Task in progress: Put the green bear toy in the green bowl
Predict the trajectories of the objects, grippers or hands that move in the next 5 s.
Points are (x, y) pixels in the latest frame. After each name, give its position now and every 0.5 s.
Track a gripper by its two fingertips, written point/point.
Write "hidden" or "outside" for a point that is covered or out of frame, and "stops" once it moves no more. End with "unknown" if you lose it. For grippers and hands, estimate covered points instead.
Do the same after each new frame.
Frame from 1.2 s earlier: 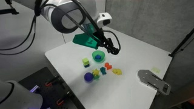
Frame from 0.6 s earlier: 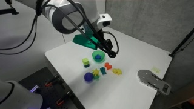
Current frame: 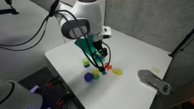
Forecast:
dark green bear toy: (103, 71) (103, 71) (103, 71) hidden hidden hidden hidden hidden hidden hidden (106, 62)
gripper: (102, 58)/(94, 51) (99, 63)/(93, 56) (103, 67)/(97, 59) (106, 71)/(101, 64) (107, 73)/(101, 66) (106, 73)/(100, 66) (105, 72)/(100, 66) (105, 72)/(100, 67) (105, 70)/(102, 68) (106, 68)/(104, 66) (108, 62)/(106, 60)

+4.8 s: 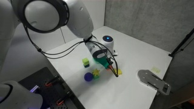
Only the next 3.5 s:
dark green bear toy: (106, 66) (105, 56) (101, 51) (98, 53) (98, 55) stops
gripper: (107, 65)/(105, 63) (107, 56)/(104, 54) (100, 50)/(98, 49) (101, 51)/(95, 48) (103, 50)/(96, 46) (104, 45)/(96, 41) (100, 44)/(93, 39) (96, 44)/(87, 38)

